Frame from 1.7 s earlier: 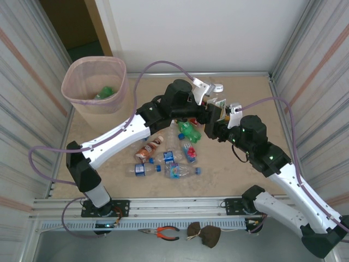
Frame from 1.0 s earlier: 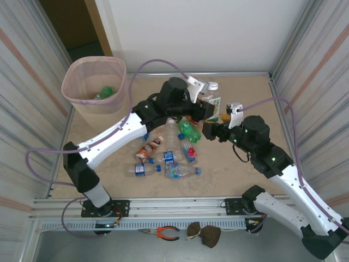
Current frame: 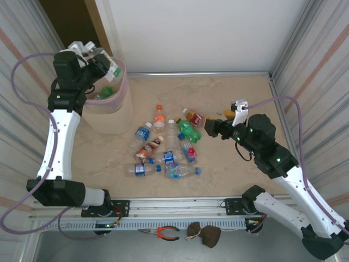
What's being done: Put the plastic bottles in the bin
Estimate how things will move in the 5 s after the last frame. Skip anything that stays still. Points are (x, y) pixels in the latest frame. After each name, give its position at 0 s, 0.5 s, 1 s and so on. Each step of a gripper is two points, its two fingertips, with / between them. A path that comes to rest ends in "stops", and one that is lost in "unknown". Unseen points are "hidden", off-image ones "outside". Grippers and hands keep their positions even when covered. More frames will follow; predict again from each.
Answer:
clear bottle with green and white label: (105, 63) (102, 78) (102, 86) (103, 90) (105, 87) stops
amber bottle with red label: (194, 117) (194, 117) (194, 117) (194, 117) (194, 117) (194, 117) (194, 117) (194, 117) (195, 117) (197, 116) (202, 115)
robot's left gripper: (100, 63)/(106, 59) (93, 77)/(96, 71) (102, 91)/(105, 84) (103, 94)/(107, 82) (98, 92)/(102, 78) (92, 81)/(98, 66) (92, 79)/(103, 69) (103, 92)/(113, 84) (104, 93)/(114, 86) stops
robot's right gripper: (207, 117)/(224, 112) (207, 116)/(224, 111) (208, 117)/(225, 112) (209, 118)/(226, 113) (210, 118)/(227, 113) (208, 117)/(225, 113) (201, 110)/(217, 107) (198, 111)/(211, 109) (194, 113)/(207, 111) (192, 118)/(205, 116) (195, 118)/(207, 117)

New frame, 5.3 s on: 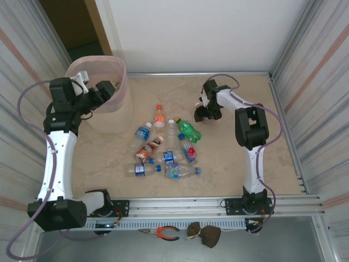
amber bottle with red label: (204, 114) (204, 114) (205, 113) (206, 113) (207, 113) (207, 110) (207, 101) (203, 94) (195, 102) (193, 107) (190, 111)
robot's left gripper: (105, 94)/(114, 87) (107, 94)/(117, 87) (107, 94)/(117, 87) (109, 94)/(118, 86) (110, 93)/(119, 86) (112, 94)/(121, 87) (119, 88)/(129, 82) (150, 78)/(157, 85) (180, 84)/(182, 105) (190, 98)/(188, 117) (192, 105)/(190, 120)
robot's right gripper: (199, 121)/(211, 119) (206, 123)/(219, 120) (204, 116)/(217, 112) (204, 117)/(216, 113) (203, 119)/(215, 115) (204, 119)/(214, 116) (205, 107)/(215, 104) (200, 102)/(207, 97) (192, 118)/(194, 107) (190, 126)/(190, 115) (190, 127)/(191, 115)

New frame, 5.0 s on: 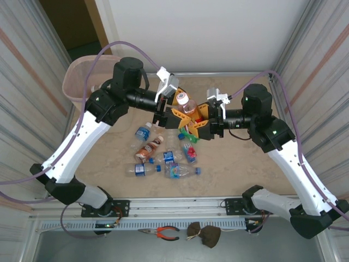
amber bottle with red label: (190, 111) (189, 110) (166, 93) (121, 77) (94, 83) (87, 92) hidden hidden (91, 97) (93, 96) (95, 96)
robot's left gripper: (192, 104)/(190, 120) (192, 105)/(190, 119) (169, 84)/(174, 95) (107, 66)/(119, 70) (86, 75)/(98, 77) (87, 97)/(98, 98) (91, 108)/(104, 108) (87, 99)/(104, 99) (87, 89)/(103, 89) (104, 83)/(119, 86) (137, 111)/(150, 119)
robot's right gripper: (190, 127)/(191, 115) (190, 129)/(191, 115) (197, 129)/(204, 109) (198, 127)/(206, 109) stops

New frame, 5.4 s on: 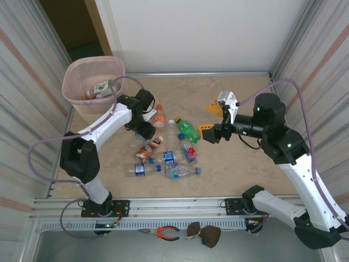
blue-label bottle with white cap: (141, 136) (141, 136) (141, 137) (141, 132) (140, 114) (135, 91) (122, 80) (107, 86) (91, 93) (86, 96) (86, 97)
robot's left gripper: (136, 129)/(149, 136) (137, 129)/(150, 136) (138, 134)/(149, 139) (139, 132)/(149, 137) (140, 108)/(151, 113) (137, 85)/(149, 91) (100, 56)/(115, 61) (76, 65)/(90, 67) (82, 91)/(94, 92) (89, 103)/(100, 102) (89, 103)/(104, 102)

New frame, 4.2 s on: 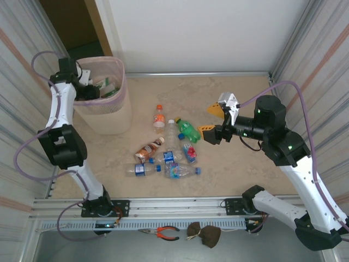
robot's left gripper: (84, 96)/(96, 96) (90, 104)/(102, 103) (87, 99)/(102, 98) (79, 81)/(95, 81) (89, 77)/(105, 78) (117, 99)/(132, 104) (143, 133)/(149, 147) (139, 157)/(140, 173) (138, 162)/(138, 178) (140, 164)/(139, 179) (140, 168)/(139, 182)
robot's right gripper: (199, 127)/(207, 111) (199, 127)/(207, 111) (199, 127)/(208, 111) (200, 128)/(208, 111) (200, 128)/(208, 111) (199, 128)/(208, 111) (198, 128)/(207, 111) (199, 128)/(207, 111) (198, 130)/(207, 114) (202, 130)/(211, 114) (205, 132)/(213, 116)

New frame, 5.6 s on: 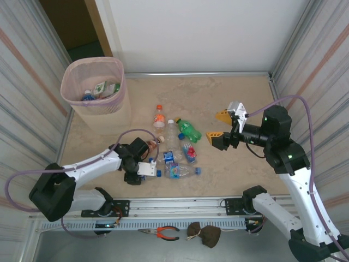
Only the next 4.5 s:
blue-label bottle with blue cap: (143, 174) (143, 149) (144, 125) (137, 96) (109, 73) (94, 82) (91, 91) (93, 95) stops
robot's left gripper: (140, 171)/(139, 181) (142, 164)/(142, 173) (146, 139)/(149, 149) (136, 94)/(143, 103) (103, 77)/(113, 83) (84, 84)/(94, 87) (93, 97)/(103, 98) (96, 105)/(107, 105) (94, 102)/(108, 102) (89, 88)/(105, 89)
robot's right gripper: (207, 133)/(216, 117) (207, 132)/(216, 117) (206, 125)/(214, 111) (205, 120)/(214, 106) (202, 121)/(210, 106) (198, 122)/(206, 108) stops

